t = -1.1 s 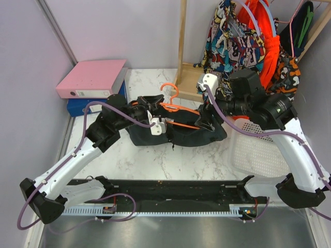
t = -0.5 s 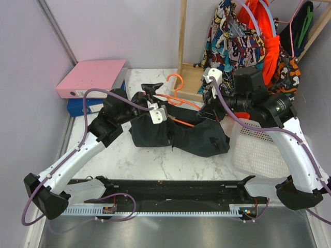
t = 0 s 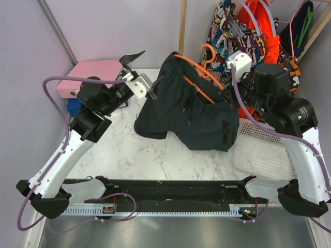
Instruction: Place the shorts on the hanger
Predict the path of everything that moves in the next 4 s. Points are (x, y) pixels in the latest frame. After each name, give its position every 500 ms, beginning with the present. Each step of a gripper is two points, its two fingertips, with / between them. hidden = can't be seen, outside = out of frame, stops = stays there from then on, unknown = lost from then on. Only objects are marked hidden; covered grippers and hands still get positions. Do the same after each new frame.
dark shorts: (187, 109) (213, 84) (217, 64) (220, 57) (221, 57) (221, 56) (220, 58) (220, 60) (220, 62)
orange plastic hanger: (202, 77) (227, 38) (232, 21) (236, 13) (237, 12) (237, 12) (237, 12) (237, 17) (237, 20)
left gripper: (145, 51)/(163, 76) (143, 63)/(160, 86) (139, 74)/(157, 96) (139, 79)/(156, 101) (130, 76)/(158, 99) (129, 76)/(159, 101) (129, 77)/(159, 103) (130, 78)/(159, 104) (123, 76)/(154, 105)
right gripper: (220, 93)/(226, 88) (233, 56)/(237, 51) (232, 34)/(238, 29) (238, 22)/(244, 19) (240, 22)/(245, 18) (240, 22)/(246, 18) (240, 23)/(246, 18) (240, 29)/(245, 16) (242, 54)/(235, 31)

